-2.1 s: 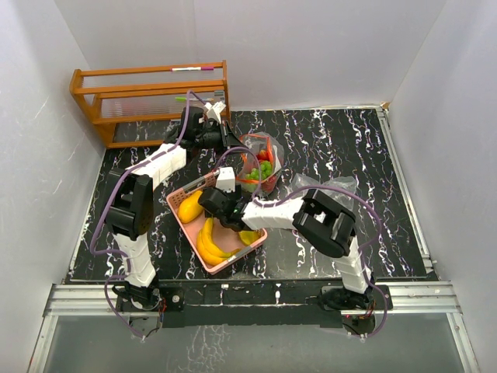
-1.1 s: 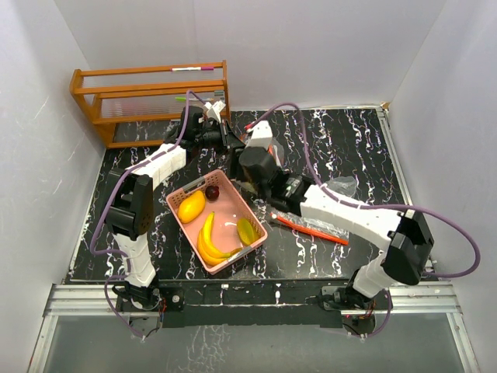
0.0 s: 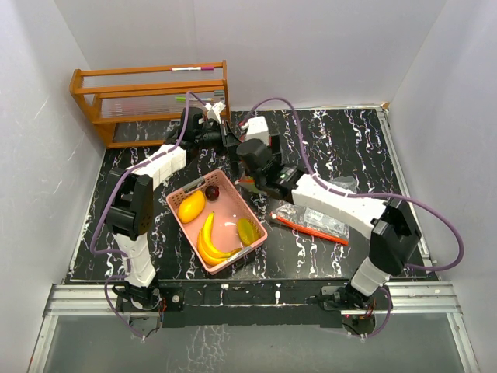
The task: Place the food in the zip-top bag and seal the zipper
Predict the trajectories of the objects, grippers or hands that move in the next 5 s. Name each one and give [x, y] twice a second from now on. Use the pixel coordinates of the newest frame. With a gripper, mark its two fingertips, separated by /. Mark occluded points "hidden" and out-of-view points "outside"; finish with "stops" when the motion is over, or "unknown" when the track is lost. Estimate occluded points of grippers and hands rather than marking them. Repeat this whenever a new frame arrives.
pink plastic basket: [217, 221] [218, 220] [220, 218] [221, 216] [220, 214] [221, 212] [221, 216] [222, 217] [223, 215] [224, 213] [226, 212]
yellow-orange mango: [191, 206] [193, 203] [199, 197] [201, 195] [201, 193] [202, 190] [198, 195] [197, 197] [199, 196] stops
yellow bananas: [213, 244] [214, 242] [217, 237] [218, 234] [216, 231] [215, 230] [217, 235] stops
robot's right gripper: [237, 161]/[266, 155] [200, 198]/[225, 185] [205, 199]/[224, 191] [208, 198]/[226, 189] [204, 190]/[225, 176] [208, 194]/[226, 179] [196, 214]/[212, 197] [208, 190]/[231, 186] [209, 186]/[230, 193] [213, 181]/[233, 191] [216, 181]/[232, 190]

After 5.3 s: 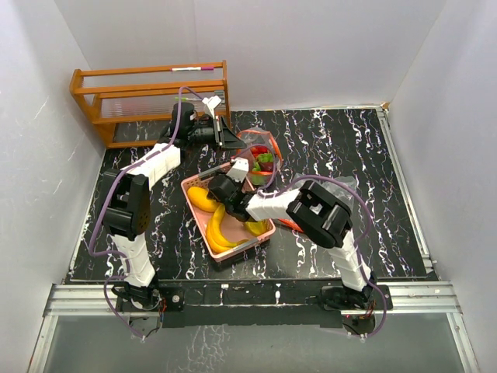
pink plastic basket: [228, 211] [225, 223] stops
yellow-orange mango: [203, 199] [197, 223] [196, 228] [196, 227] stops
yellow bananas: [220, 234] [226, 247] stops
robot's right gripper: [213, 187]/[226, 190] [199, 213]/[210, 209] [200, 194]/[217, 190] [208, 199]/[226, 195] [207, 200]/[226, 195] [213, 199]/[225, 195] [208, 187]/[221, 182] [238, 166]/[252, 163] [248, 152]/[271, 149] [259, 153]/[284, 151] [274, 162]/[288, 162]

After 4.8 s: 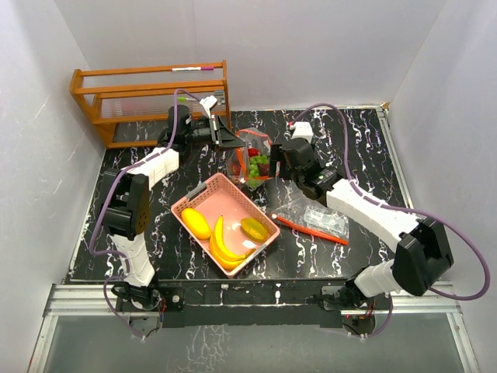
clear zip-top bag with fruit: [251, 159] [250, 160] [264, 163] [278, 163] [278, 157] [279, 154] [278, 154] [277, 155] [276, 155] [278, 158] [278, 167]
empty clear zip-top bag: [318, 208] [318, 208] [318, 208] [328, 217] stops
green grapes: [256, 166] [255, 167] [265, 182] [278, 184] [277, 177] [277, 173] [278, 174] [277, 174] [276, 174] [276, 176] [269, 180]
red strawberries: [253, 153] [252, 154] [268, 162] hidden hidden hidden hidden [278, 153] [278, 153] [281, 156] [283, 168]
robot's left gripper: [245, 144]/[245, 144] [245, 144]/[245, 143] [244, 149]/[245, 148] [240, 165]/[248, 162] [248, 188]/[264, 194] [234, 173]/[253, 179] [248, 181]/[264, 190] [248, 185]/[265, 194] [263, 181]/[279, 189] [269, 180]/[269, 180] [258, 171]/[259, 171]
robot's right gripper: [272, 164]/[294, 164] [271, 165]/[275, 165] [282, 145]/[284, 145] [290, 157]/[292, 157] [292, 136]/[294, 136] [290, 133]/[292, 134] [290, 133]/[291, 134] [290, 133]/[292, 134] [290, 132]/[292, 133] [291, 135]/[293, 136] [300, 143]/[308, 146]

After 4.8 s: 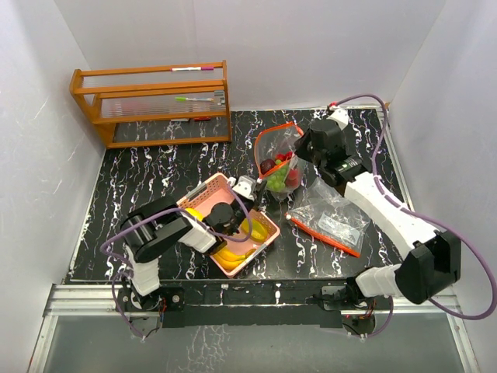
clear zip-top bag with fruit: [280, 159] [278, 179] [283, 182] stops
dark purple plum: [267, 166] [268, 170] [273, 172] hidden hidden hidden [271, 178] [271, 177] [270, 176] [267, 176] [265, 175]
green grapes: [276, 178] [261, 184] [265, 188] [267, 189] [267, 189] [267, 189] [267, 188] [267, 188] [266, 187] [263, 187] [262, 185]
red strawberries: [283, 158] [284, 180] [288, 178] [289, 178] [289, 179] [289, 178] [288, 176] [286, 176] [285, 176] stops
robot's left gripper: [265, 179]/[266, 179] [259, 168]/[259, 169] [266, 177]/[266, 178] [265, 174]/[265, 174] [264, 174]/[264, 174] [264, 173]/[264, 173] [264, 171]/[264, 172] [263, 171]/[264, 171] [262, 170]/[263, 170] [260, 162]/[260, 163] [261, 155]/[261, 157]
robot's right gripper: [297, 142]/[299, 143] [301, 143]/[316, 143] [266, 157]/[276, 145] [258, 167]/[263, 156] [253, 171]/[257, 160] [253, 170]/[255, 163] [256, 165]/[260, 158] [253, 162]/[255, 159] [255, 161]/[257, 159] [266, 158]/[268, 156] [265, 156]/[267, 154]

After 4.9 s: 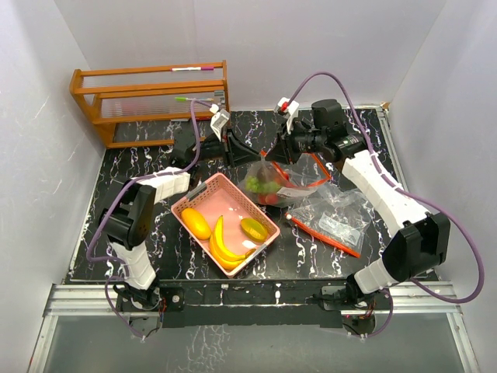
clear zip-top bag with fruit: [283, 181] [282, 180] [285, 182] [284, 182] [281, 183] [276, 176] [266, 165] [256, 159] [245, 156] [241, 159] [241, 159]
empty clear zip-top bag: [332, 218] [332, 218] [332, 218] [332, 218] [336, 219] [342, 221] stops
dark purple plum: [266, 175] [265, 176] [267, 177] [266, 176] [266, 175] [265, 171] [256, 160] [246, 153] [240, 145] hidden hidden
green grapes: [262, 185] [261, 186] [264, 189] [263, 187] [261, 186] [258, 182] [249, 170] [238, 161] [228, 156] [225, 162] [225, 162]
robot's left gripper: [261, 155]/[261, 157] [264, 161]/[263, 163] [268, 164]/[268, 164] [265, 156]/[265, 156] [255, 153]/[255, 153] [243, 143]/[244, 143] [237, 131]/[237, 131] [232, 128]/[233, 128] [230, 114]/[235, 115] [225, 118]/[232, 122] [219, 111]/[225, 121]
robot's right gripper: [265, 157]/[267, 155] [264, 156]/[266, 154] [264, 157]/[266, 155] [267, 154]/[268, 152] [276, 160]/[277, 158] [290, 166]/[292, 164] [302, 163]/[305, 161] [305, 164]/[322, 156] [314, 157]/[344, 156] [308, 184]/[333, 187] [298, 217]/[321, 219]

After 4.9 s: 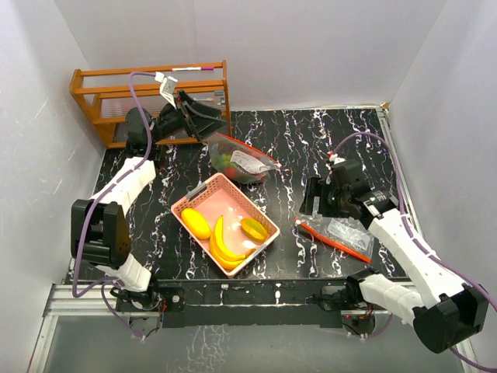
empty clear zip-top bag: [342, 221] [344, 223] [345, 223] [346, 224] [345, 216] [327, 155] [318, 151] [318, 144] [323, 144] stops
robot's left gripper: [220, 111]/[226, 121] [216, 120]/[225, 127] [200, 128]/[219, 135] [200, 142]/[223, 149] [206, 145]/[227, 156] [233, 148]/[250, 165] [267, 165]/[284, 188] [276, 167]/[293, 191] [279, 166]/[296, 188] [279, 163]/[297, 186] [286, 171]/[288, 172]
robot's right gripper: [301, 209]/[324, 212] [301, 223]/[325, 226] [303, 216]/[328, 221] [305, 213]/[329, 218] [315, 211]/[317, 212] [318, 150]/[320, 151] [310, 141]/[312, 142] [311, 136]/[312, 137] [317, 138]/[318, 139] [317, 141]/[318, 142] [317, 145]/[318, 146]

